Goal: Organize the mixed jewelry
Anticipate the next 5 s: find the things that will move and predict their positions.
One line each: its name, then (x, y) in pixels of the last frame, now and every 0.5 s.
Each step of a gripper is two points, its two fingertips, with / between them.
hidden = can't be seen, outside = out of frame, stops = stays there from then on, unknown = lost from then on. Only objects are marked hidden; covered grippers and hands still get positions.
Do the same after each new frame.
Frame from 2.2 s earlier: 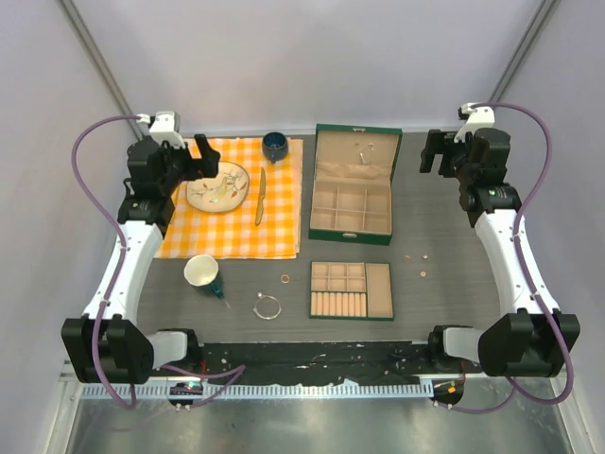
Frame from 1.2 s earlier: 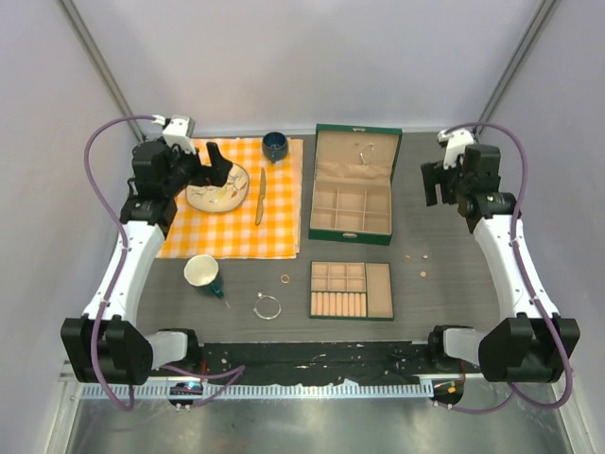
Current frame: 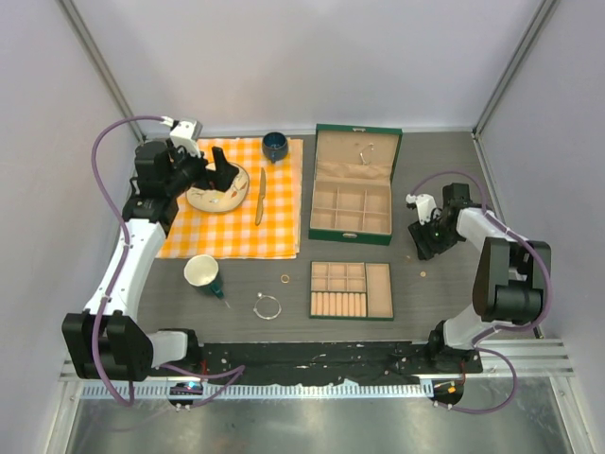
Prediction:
robot's right gripper: (420, 257)/(433, 250) (423, 257)/(430, 252) (425, 256)/(427, 254) (428, 252)/(429, 251) (414, 235)/(415, 234) (377, 244)/(378, 242) (359, 260)/(360, 258) (353, 264)/(353, 262) (354, 268)/(355, 266) (353, 272)/(357, 266) (354, 264)/(358, 257)

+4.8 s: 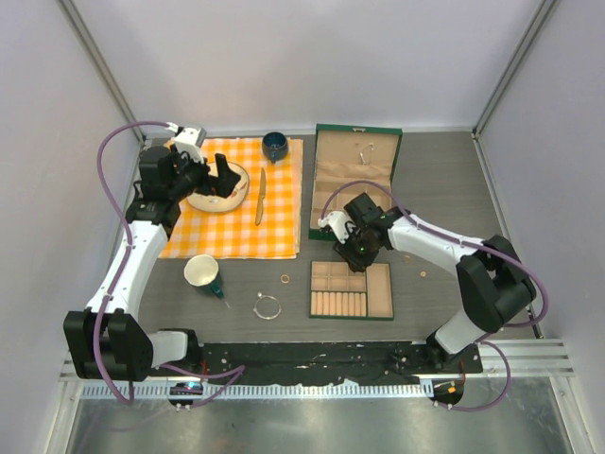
robot's right gripper: (353, 270)/(357, 263) (369, 252)/(374, 245) (408, 264)/(414, 258) (419, 274)/(425, 267) (419, 276)/(426, 270) (420, 276)/(424, 272) (421, 276)/(424, 273) (408, 250)/(411, 247) (369, 264)/(371, 260) (356, 269)/(357, 265) (358, 273)/(360, 269)

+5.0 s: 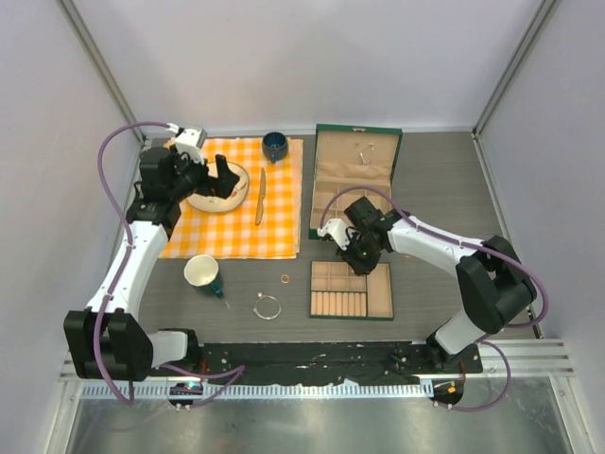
robot's right gripper: (358, 273)/(360, 269) (356, 274)/(361, 265) (363, 259)/(368, 250) (394, 255)/(400, 248) (403, 263)/(407, 258) (405, 266)/(408, 261) (405, 263)/(408, 258) stops

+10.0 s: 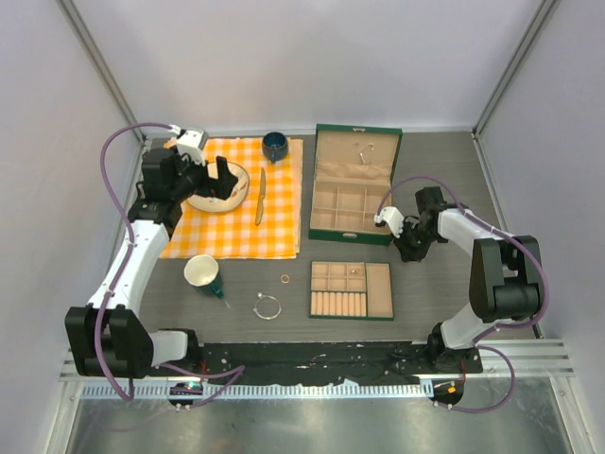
robot's left gripper: (207, 170)/(237, 178) (214, 171)/(242, 181) (248, 178)/(267, 192) (275, 184)/(285, 209) (289, 202)/(291, 233) (297, 210)/(296, 234) (300, 221)/(299, 238) (302, 219)/(301, 236) (303, 217)/(302, 235) (301, 224)/(300, 238) (301, 223)/(301, 237)
robot's right gripper: (406, 261)/(406, 261) (411, 263)/(411, 263) (362, 228)/(362, 228) (318, 226)/(318, 226) (304, 229)/(304, 229) (300, 232)/(300, 232) stops

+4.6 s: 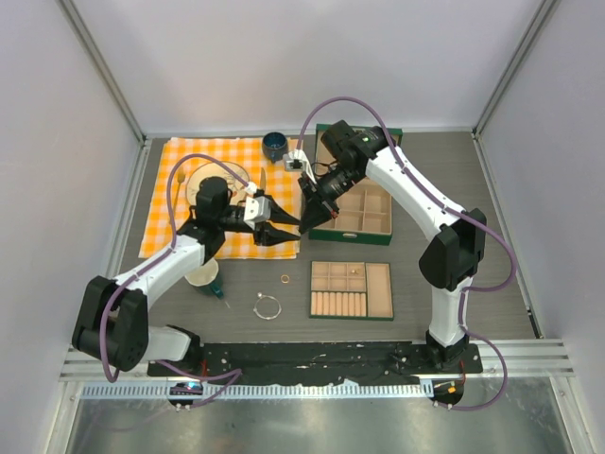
robot's left gripper: (301, 224)/(300, 238) (301, 222)/(301, 236) (302, 222)/(301, 234) (302, 225)/(302, 234) (302, 229)/(302, 233) (303, 233)/(303, 234) (303, 237)/(303, 237) (303, 231)/(303, 232) (308, 226)/(308, 227) stops
robot's right gripper: (299, 232)/(299, 232) (300, 233)/(300, 233) (301, 234)/(301, 234) (301, 234)/(301, 234) (301, 234)/(301, 234) (303, 236)/(303, 235) (307, 237)/(307, 230) (315, 221)/(319, 211) (307, 223)/(311, 213) (308, 221)/(312, 212) (313, 216)/(317, 207)

